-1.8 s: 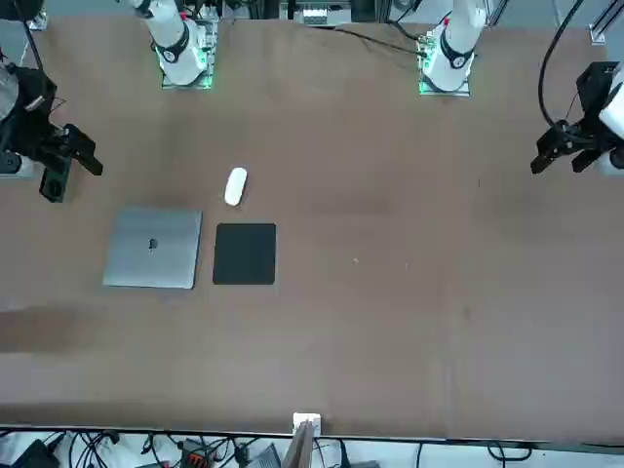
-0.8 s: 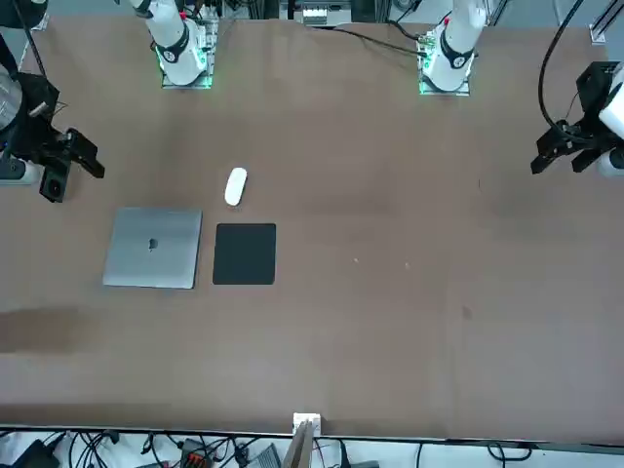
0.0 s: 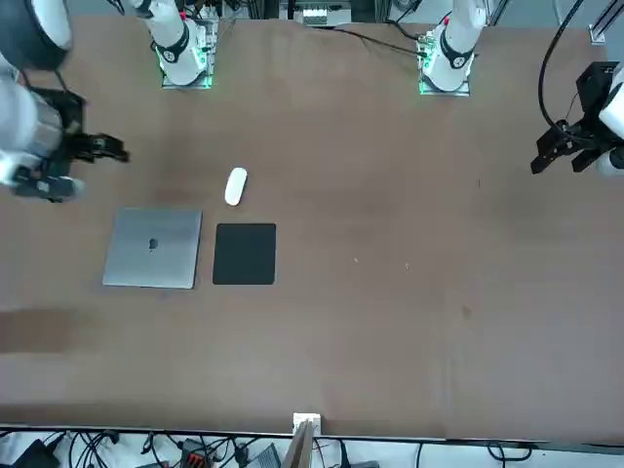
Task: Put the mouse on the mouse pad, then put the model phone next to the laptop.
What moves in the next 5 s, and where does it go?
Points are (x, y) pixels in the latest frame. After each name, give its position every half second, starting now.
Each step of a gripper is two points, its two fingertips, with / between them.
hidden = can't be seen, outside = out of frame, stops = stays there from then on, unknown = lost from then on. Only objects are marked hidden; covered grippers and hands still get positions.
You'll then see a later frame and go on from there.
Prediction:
left gripper: (128, 159)/(96, 161) (171, 169)/(141, 171) (214, 179)/(186, 180) (237, 186)/(211, 185) (241, 188)/(215, 187) (246, 191)/(221, 188) (248, 191)/(224, 188) (246, 190)/(226, 187) (246, 190)/(226, 187) (247, 192)/(225, 188) (247, 197)/(225, 192)

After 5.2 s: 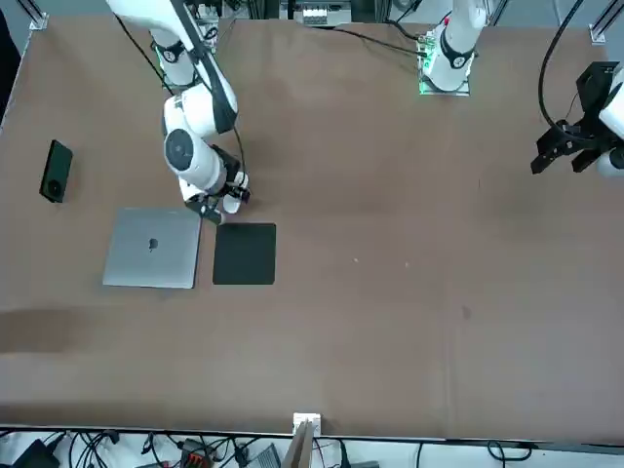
white computer mouse: (235, 193) (237, 217) (240, 241) (239, 248) (239, 254) stops
left gripper: (247, 199)/(225, 194) (247, 224)/(228, 216) (247, 249)/(230, 238) (248, 249)/(230, 243) (249, 250)/(229, 249) (246, 247)/(226, 248) (236, 243)/(216, 244) (227, 238)/(207, 241) (157, 212)/(134, 212) (71, 191)/(49, 193) (36, 173)/(17, 171)

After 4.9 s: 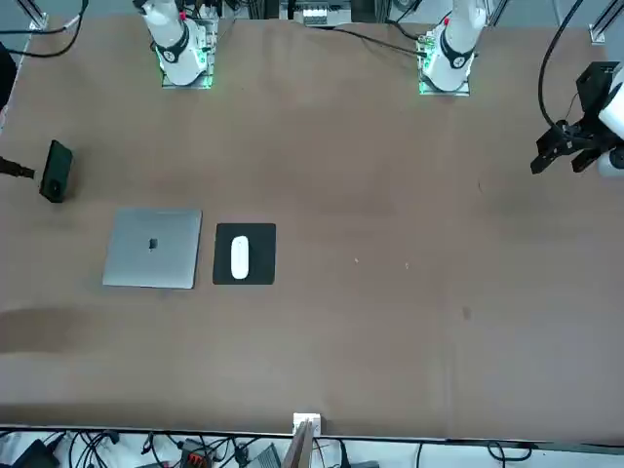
dark green model phone: (56, 172) (56, 172) (56, 172) (56, 172) (56, 172) (58, 172) (62, 181) (62, 205) (74, 219) (81, 226) (87, 232)
left gripper: (34, 175)/(16, 174) (43, 169)/(21, 165) (50, 160)/(28, 160) (58, 161)/(36, 163) (69, 170)/(46, 168) (71, 175)/(51, 170) (75, 182)/(56, 176) (77, 206)/(56, 201) (88, 220)/(67, 215) (95, 226)/(73, 222) (100, 231)/(77, 228)

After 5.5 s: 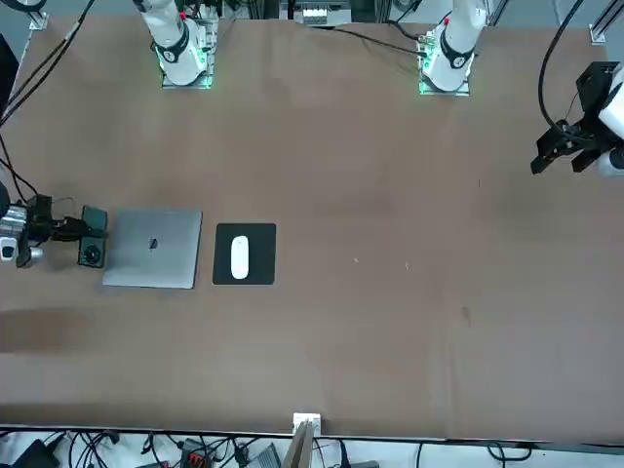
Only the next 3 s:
left gripper: (105, 235)/(81, 233) (83, 238)/(65, 243) (56, 233)/(35, 239) (66, 217)/(39, 222) (94, 192)/(58, 197) (99, 186)/(62, 192) (102, 193)/(63, 197)

